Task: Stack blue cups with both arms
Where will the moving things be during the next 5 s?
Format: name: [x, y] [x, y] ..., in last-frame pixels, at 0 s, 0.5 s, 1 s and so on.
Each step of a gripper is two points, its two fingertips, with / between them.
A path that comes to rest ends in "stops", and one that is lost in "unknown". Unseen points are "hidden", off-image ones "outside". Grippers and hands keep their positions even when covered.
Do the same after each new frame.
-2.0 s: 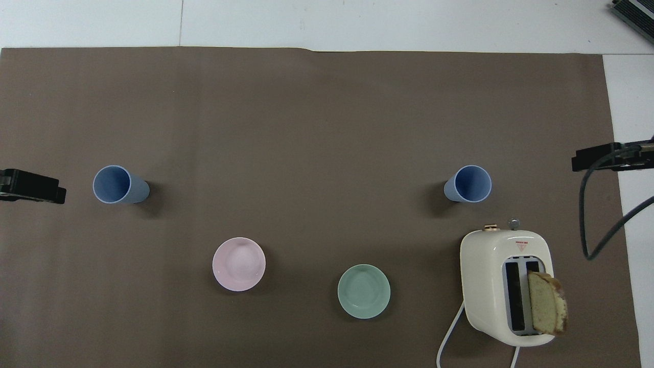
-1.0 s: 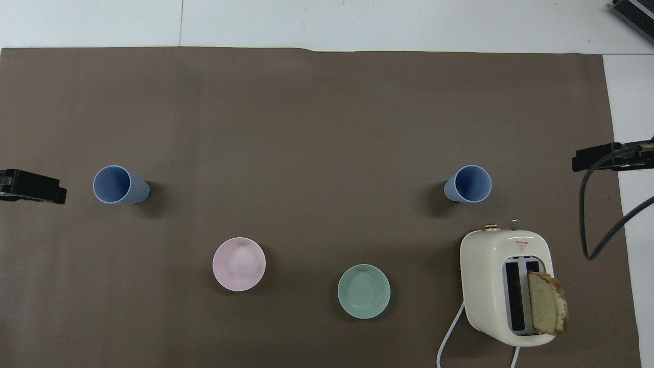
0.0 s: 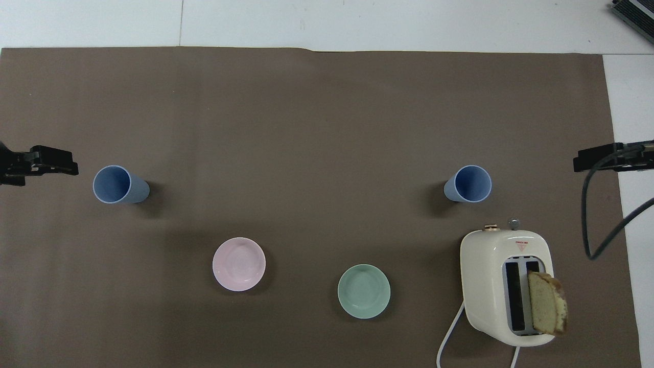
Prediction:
blue cup: [120, 185] [120, 185] [120, 185] [118, 181] [110, 166] [200, 150] [284, 161] [308, 170] [312, 173] stops
robot's left gripper: [68, 172]/[20, 184] [91, 176]/[49, 188] [107, 181]/[73, 190] [92, 181]/[89, 182] [86, 159]/[83, 160] [188, 155]/[186, 155] [266, 165]/[264, 166] [287, 173]/[285, 174] [293, 176]/[289, 177] [282, 148]/[245, 161] [201, 140]/[152, 152]
robot's right gripper: [636, 163]/[578, 165] [636, 163]/[578, 165] [636, 163]/[577, 165] [635, 163]/[577, 165] [635, 163]/[577, 165] [635, 164]/[577, 165] [635, 165]/[577, 167] [635, 167]/[577, 168] [635, 167]/[577, 168] [634, 169]/[576, 170] [616, 174]/[561, 176]

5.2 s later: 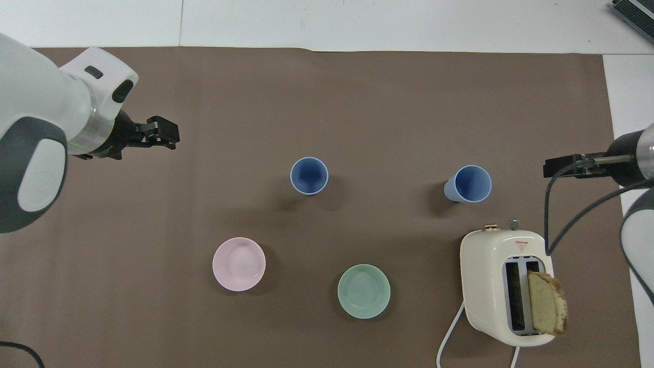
blue cup: [468, 184] [468, 184] [468, 184] [468, 184] [468, 184] [466, 180] [458, 164] [443, 143] [372, 138] [317, 147] [311, 159]
robot's left gripper: [164, 142]/[112, 151] [105, 154]/[51, 153] [64, 167]/outside [53, 177]/outside stops
robot's right gripper: [592, 169]/[542, 170] [555, 164]/[511, 164] [526, 166]/[486, 168] [505, 172]/[468, 175] [501, 174]/[470, 178] [485, 176]/[481, 177] [485, 167]/[483, 167] [455, 142]/[452, 142] [379, 134]/[376, 134] [335, 150]/[332, 151] [332, 157]/[330, 158]

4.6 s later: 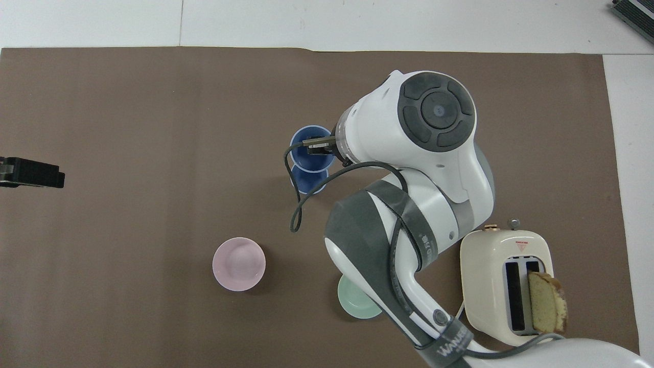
blue cup: [313, 149] [311, 161] [311, 165] [311, 170] [309, 172] stops
robot's right gripper: [333, 152]/[330, 152] [333, 159]/[331, 159] [333, 168]/[331, 168] [332, 170]/[330, 170] [330, 171]/[328, 172] [330, 172]/[327, 173] [332, 172]/[325, 173] [345, 167]/[322, 168] [404, 140]/[361, 137] [464, 133]/[417, 129] [558, 138]/[505, 139]

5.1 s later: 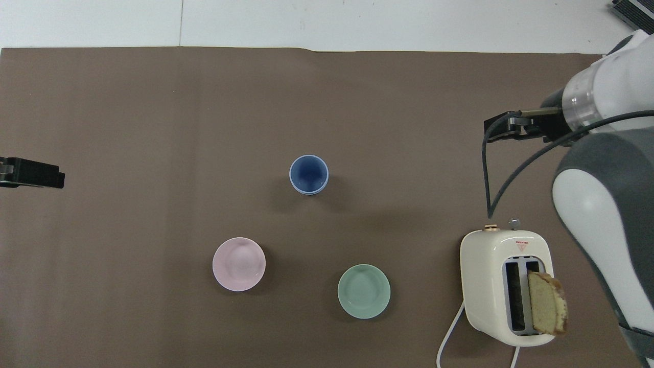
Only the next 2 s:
robot's right gripper: [586, 140]/[531, 142] [613, 150]/[555, 153] [617, 154]/[559, 157] [617, 155]/[559, 157] unknown

